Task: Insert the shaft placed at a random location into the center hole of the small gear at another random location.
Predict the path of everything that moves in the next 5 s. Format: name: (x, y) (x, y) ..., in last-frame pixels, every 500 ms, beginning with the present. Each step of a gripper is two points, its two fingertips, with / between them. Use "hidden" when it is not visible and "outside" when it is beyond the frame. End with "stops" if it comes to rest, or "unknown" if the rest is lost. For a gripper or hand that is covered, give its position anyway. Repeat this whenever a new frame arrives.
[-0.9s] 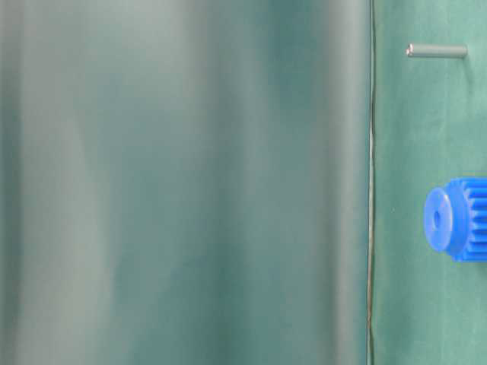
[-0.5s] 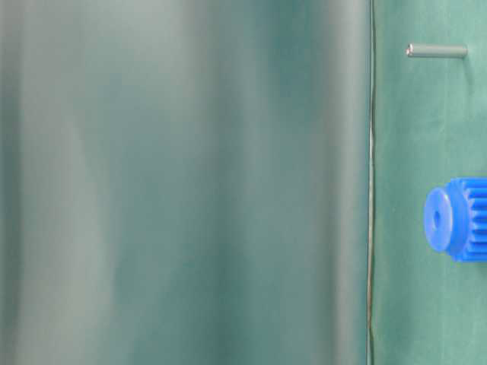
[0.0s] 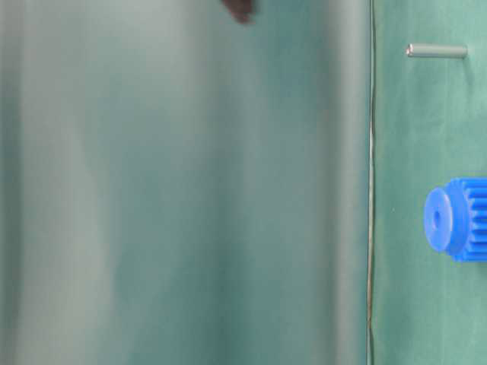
silver metal shaft: (437, 51) (437, 51) (437, 51) (436, 52) (412, 63) (383, 78) (374, 147) (376, 217) (405, 216) (402, 219) (387, 221)
black robot gripper: (245, 21)/(251, 12) (358, 50)/(343, 44) (422, 68)/(401, 64) (414, 70)/(405, 68) (388, 82)/(383, 80) (357, 96)/(353, 94) (346, 165)/(342, 161) (346, 236)/(342, 231) (374, 237)/(369, 232) (371, 240)/(367, 235) (357, 241)/(353, 237)

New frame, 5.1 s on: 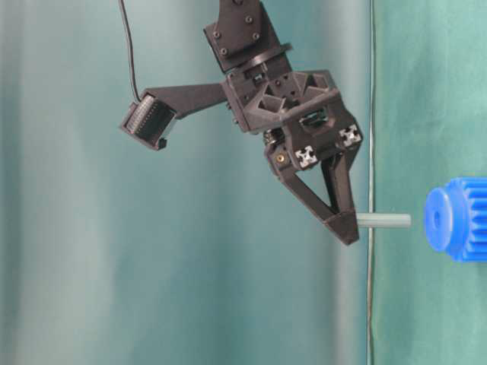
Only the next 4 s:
silver metal shaft: (381, 221) (411, 217) (445, 219) (453, 219) (458, 218) stops
black robot gripper: (352, 241)/(348, 236) (381, 239)/(376, 234) (415, 239)/(410, 235) (425, 240)/(420, 235) (430, 245)/(418, 235) (402, 252)/(381, 232) (345, 221)/(332, 202) (315, 146)/(312, 131) (284, 72)/(293, 60)

